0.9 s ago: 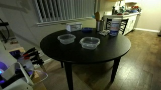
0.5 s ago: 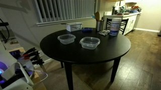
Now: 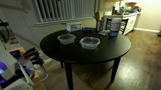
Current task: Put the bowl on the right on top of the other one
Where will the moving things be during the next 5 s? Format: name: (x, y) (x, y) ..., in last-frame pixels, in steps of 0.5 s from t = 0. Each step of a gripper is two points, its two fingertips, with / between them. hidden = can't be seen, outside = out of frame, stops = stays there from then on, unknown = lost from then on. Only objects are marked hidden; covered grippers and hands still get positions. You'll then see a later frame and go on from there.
clear plastic bowl: (90, 43) (90, 43) (90, 43) (90, 43) (90, 43) (91, 44) (96, 44) (92, 40) (88, 37) (83, 33) (76, 31)
black robot gripper: outside (59, 17)/(69, 19) (63, 22)/(73, 25) (68, 28)/(77, 31) (75, 29)/(84, 31) (81, 41)/(89, 43) (89, 42)/(90, 43) (85, 39)/(86, 40) (81, 35)/(82, 36) (76, 32)/(77, 33) (69, 30)/(70, 31)

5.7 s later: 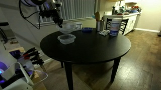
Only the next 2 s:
clear plastic bowl: (66, 28) (64, 26) (65, 34) (67, 39) (67, 39)
black robot gripper: (61, 27)/(62, 28) (58, 25)/(59, 25) (58, 26)/(61, 27) (58, 25)/(63, 28) (57, 25)/(63, 28)

